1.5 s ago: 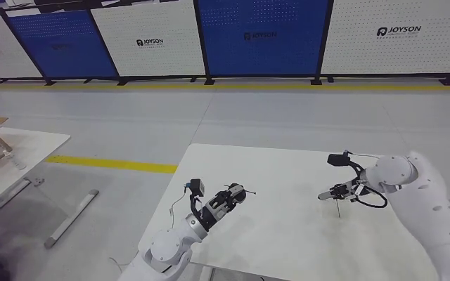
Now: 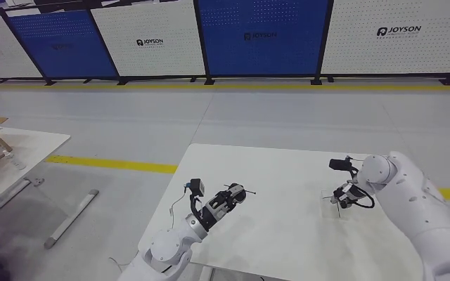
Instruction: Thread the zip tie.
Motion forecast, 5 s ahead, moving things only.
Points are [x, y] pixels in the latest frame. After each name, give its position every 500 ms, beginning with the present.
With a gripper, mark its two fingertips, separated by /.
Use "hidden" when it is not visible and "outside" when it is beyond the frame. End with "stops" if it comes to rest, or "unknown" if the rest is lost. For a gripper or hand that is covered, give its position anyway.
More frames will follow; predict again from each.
black zip tie: [337, 204] [337, 204] [337, 204] [337, 204] [337, 204] [337, 205] [337, 205] [338, 204] [338, 203] [338, 202] [337, 194]
robot's right gripper: [330, 202]/[340, 203] [330, 203]/[340, 204] [330, 203]/[341, 204] [331, 204]/[341, 205] [332, 205]/[340, 205] [335, 206]/[339, 206] [336, 206]/[338, 206] [336, 206]/[338, 206] [337, 205]/[338, 205] [336, 204]/[336, 204] [335, 194]/[335, 194]

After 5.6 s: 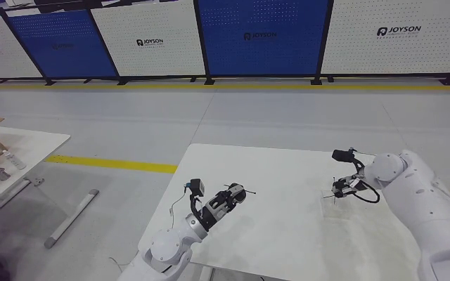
black zip tie: [240, 189] [240, 189] [240, 189] [240, 189] [240, 189] [240, 189] [240, 189] [258, 193] [265, 193] [273, 194] [278, 194]
black zip tie: [335, 190] [334, 176] [338, 176] [338, 176] [336, 176] [336, 181] [336, 186] [336, 187] [336, 187] [330, 191] [321, 195]
robot's left gripper: [242, 185]/[242, 184] [242, 185]/[242, 184] [243, 185]/[242, 184] [242, 185]/[242, 184] [242, 185]/[242, 184] [242, 185]/[242, 184] [242, 185]/[242, 184] [261, 191]/[261, 191] [269, 189]/[269, 189] [278, 188]/[278, 188] [281, 190]/[281, 190]
robot's right gripper: [332, 191]/[332, 191] [331, 175]/[331, 175] [335, 176]/[335, 176] [334, 172]/[334, 172] [329, 177]/[329, 177] [322, 186]/[322, 186] [332, 183]/[332, 183] [332, 183]/[332, 183] [332, 183]/[332, 183] [327, 186]/[327, 186] [325, 188]/[325, 188]

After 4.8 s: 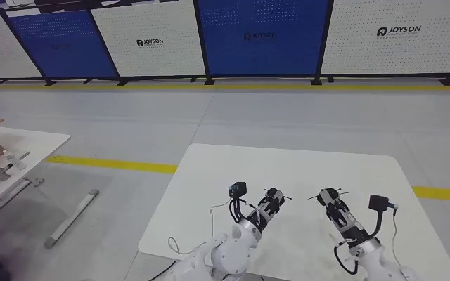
black zip tie: [325, 194] [315, 197] [309, 197] [309, 195] [308, 194] [308, 194] [308, 194] [304, 196] [305, 195] stops
robot's right gripper: [321, 189]/[321, 189] [308, 194]/[308, 194] [308, 191]/[308, 191] [306, 191]/[306, 191] [305, 190]/[305, 190] [305, 190]/[305, 190] [304, 190]/[305, 190] [300, 192]/[301, 192] [300, 192]/[300, 192] [306, 189]/[306, 189] [304, 190]/[304, 190]

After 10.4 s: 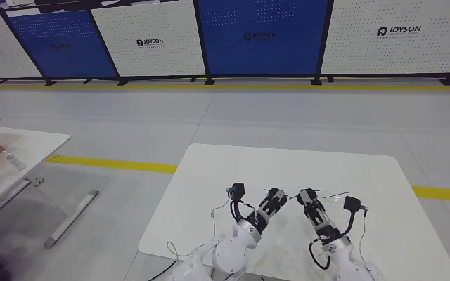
robot's left gripper: [283, 189]/[283, 189] [282, 190]/[284, 189] [287, 195]/[289, 194] [289, 194]/[289, 194] [286, 194]/[287, 194] [287, 194]/[287, 194] [288, 195]/[288, 195] [285, 196]/[290, 193] [287, 194]/[287, 194] [290, 195]/[290, 195] [283, 198]/[294, 193]

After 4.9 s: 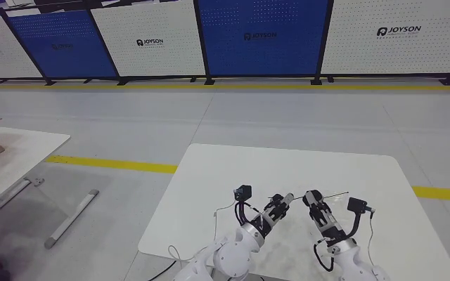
black zip tie: [305, 196] [304, 197] [304, 197] [304, 197] [304, 196] [301, 192] [298, 189] [299, 188] [301, 188] [304, 191] [307, 194]
robot's left gripper: [285, 197]/[293, 193] [286, 195]/[287, 195] [290, 196]/[290, 196] [279, 196]/[291, 190] [287, 194]/[287, 194] [284, 191]/[284, 191] [280, 188]/[280, 188] [277, 183]/[277, 183] [282, 187]/[282, 187] [287, 190]/[287, 190] [288, 193]/[288, 193]
robot's right gripper: [306, 191]/[307, 191] [307, 191]/[307, 191] [306, 192]/[306, 192] [307, 192]/[307, 192] [307, 191]/[307, 191] [304, 192]/[312, 193] [312, 196]/[326, 200] [295, 208]/[326, 199] [290, 208]/[320, 204] [288, 205]/[318, 200] [289, 201]/[304, 198]

